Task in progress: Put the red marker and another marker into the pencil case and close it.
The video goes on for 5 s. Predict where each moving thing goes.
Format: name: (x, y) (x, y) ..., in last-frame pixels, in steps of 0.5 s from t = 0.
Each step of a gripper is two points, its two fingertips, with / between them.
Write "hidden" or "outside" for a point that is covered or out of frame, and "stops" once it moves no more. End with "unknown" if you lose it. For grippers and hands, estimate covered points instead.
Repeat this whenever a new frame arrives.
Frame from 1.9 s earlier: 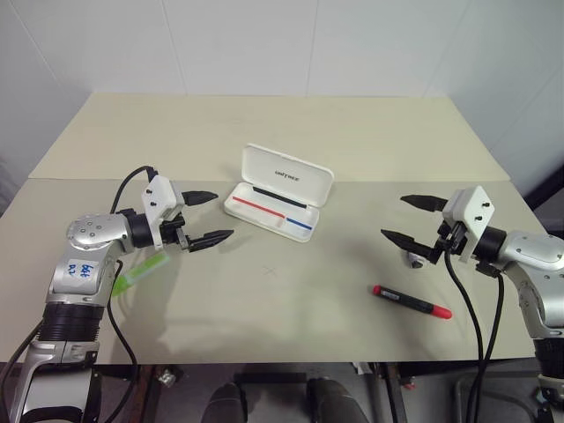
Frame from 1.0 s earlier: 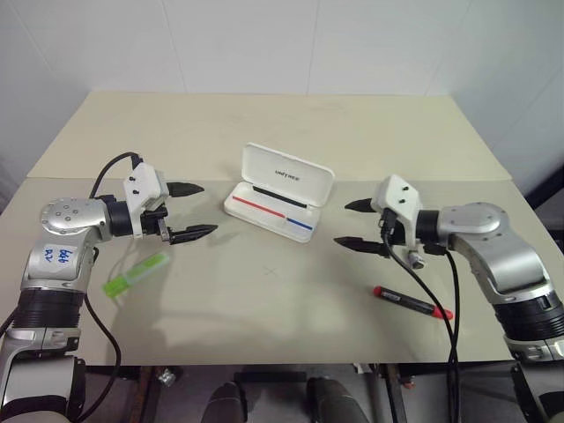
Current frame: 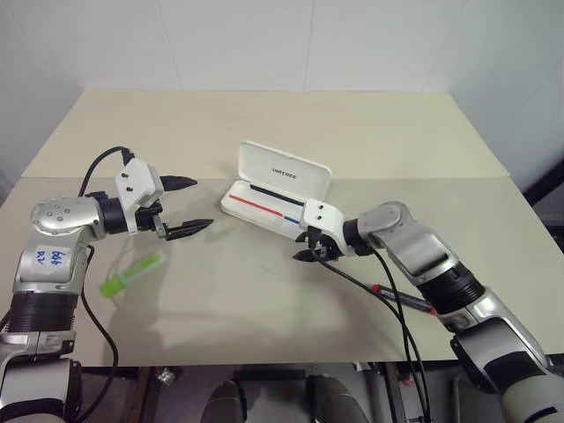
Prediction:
white pencil case: (276, 191) (275, 189) (272, 189) (272, 189) (279, 192) (288, 201) (296, 231) (299, 238) stops
left gripper: (197, 182)/(213, 220) (194, 191)/(211, 229) (192, 190)/(210, 227) (190, 188)/(210, 226) (191, 184)/(210, 222) (193, 182)/(212, 220) (201, 185)/(218, 223) (203, 209)/(215, 249) (204, 214)/(215, 254) (204, 211)/(217, 250) (193, 212)/(206, 251)
right gripper: (295, 241)/(293, 256) (292, 227)/(289, 244) (291, 222)/(288, 239) (295, 222)/(291, 237) (306, 229)/(303, 239) (319, 242)/(317, 250) (331, 269)/(329, 277) (336, 273)/(335, 281) (336, 270)/(338, 280) (330, 271)/(333, 280) (341, 226)/(346, 272)

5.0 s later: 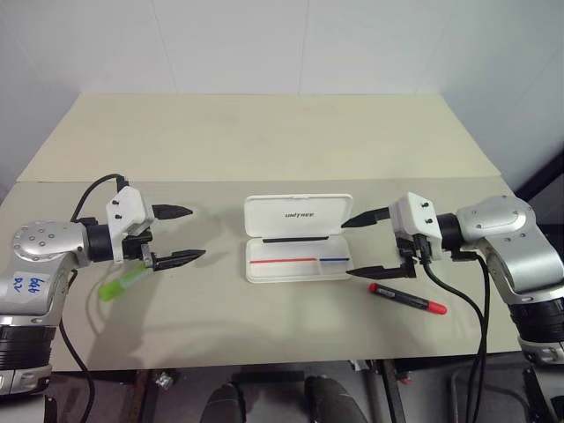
red and black marker: (407, 299) (407, 298) (407, 297) (406, 294) (404, 288) (377, 273) (338, 259) (299, 246) (295, 245) stops
green highlighter: (130, 278) (130, 278) (130, 278) (129, 278) (127, 279) (126, 280) (124, 282) (122, 283) (120, 284) stops
left gripper: (193, 212)/(206, 251) (226, 211)/(235, 251) (243, 216)/(247, 258) (245, 220)/(248, 262) (242, 219)/(248, 260) (232, 221)/(240, 262) (215, 225)/(226, 266) (199, 230)/(213, 271) (167, 238)/(184, 275) (127, 247)/(148, 281) (87, 256)/(112, 287)
right gripper: (341, 226)/(346, 272) (390, 260)/(390, 303) (414, 281)/(408, 319) (416, 286)/(409, 315) (413, 286)/(409, 300) (387, 269)/(384, 281) (350, 253)/(347, 268) (313, 237)/(310, 255) (308, 217)/(313, 255) (315, 210)/(318, 251) (322, 203)/(323, 248)

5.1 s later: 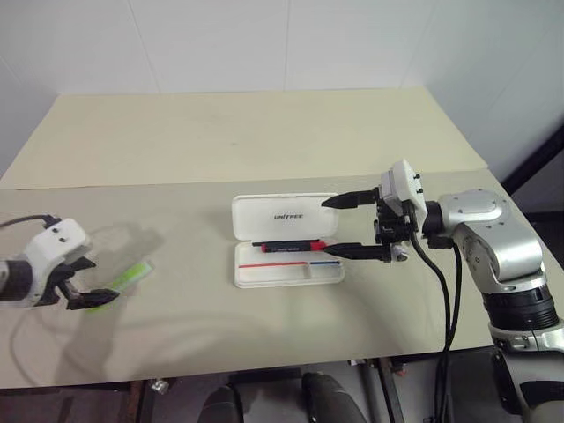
green highlighter: (118, 286) (117, 285) (137, 275) (205, 254) (254, 260) (269, 260) (279, 263) (284, 271) stops
left gripper: (96, 264)/(120, 293) (112, 279)/(126, 299) (131, 269)/(140, 283) (199, 246)/(206, 262) (249, 251)/(253, 269) (265, 252)/(268, 269) (277, 255)/(279, 271) (286, 251)/(285, 279) (276, 216)/(274, 261) (255, 208)/(254, 254) (255, 211)/(255, 257)
right gripper: (321, 204)/(322, 249) (323, 204)/(321, 250) (329, 205)/(326, 250) (342, 215)/(336, 255) (351, 220)/(342, 259) (356, 219)/(345, 257) (360, 218)/(346, 256) (360, 218)/(346, 256) (387, 212)/(365, 238) (393, 250)/(390, 254) (390, 251)/(387, 256)

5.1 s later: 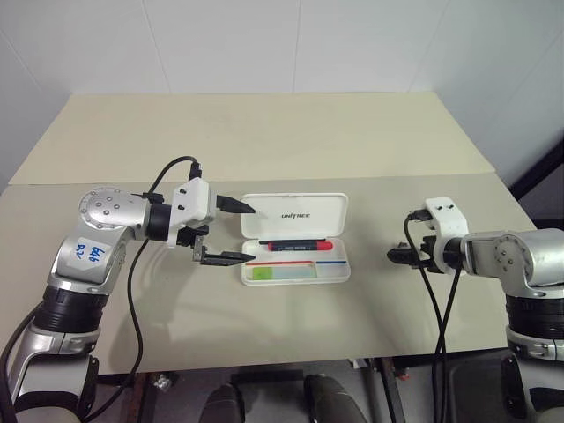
white pencil case: (295, 239) (295, 239) (295, 239) (295, 239) (296, 239) (296, 239) (294, 239) (295, 239) (296, 240) (297, 247) (299, 260)
small grey pencil sharpener: (404, 252) (400, 240) (374, 242) (331, 266) (333, 272) (333, 272) (331, 271) (332, 271) (332, 271) (332, 271) hidden
left gripper: (256, 211)/(256, 257) (252, 210)/(253, 257) (248, 210)/(251, 257) (246, 215)/(248, 261) (245, 214)/(248, 260) (238, 207)/(243, 251) (215, 201)/(220, 233) (219, 202)/(220, 206) (238, 187)/(239, 191) (260, 212)/(261, 216) (270, 260)/(271, 264)
right gripper: (389, 251)/(387, 256) (392, 237)/(388, 243) (370, 237)/(367, 245) (327, 257)/(329, 271) (322, 246)/(325, 276) (322, 207)/(325, 254) (367, 206)/(365, 251) (370, 199)/(364, 242) (369, 198)/(362, 241) (367, 201)/(358, 244) (366, 203)/(355, 244)

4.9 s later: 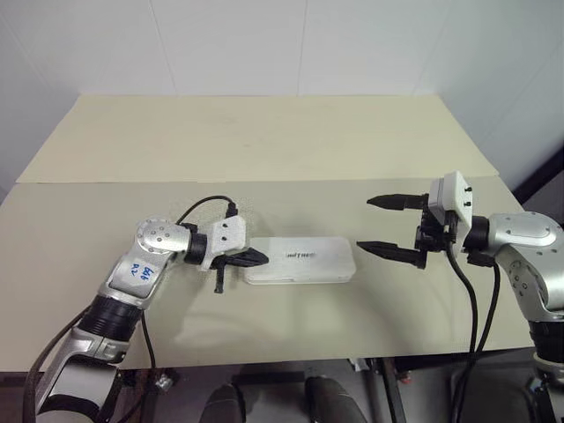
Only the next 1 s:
left gripper: (267, 257)/(268, 262) (284, 270)/(285, 274) (221, 185)/(231, 208)

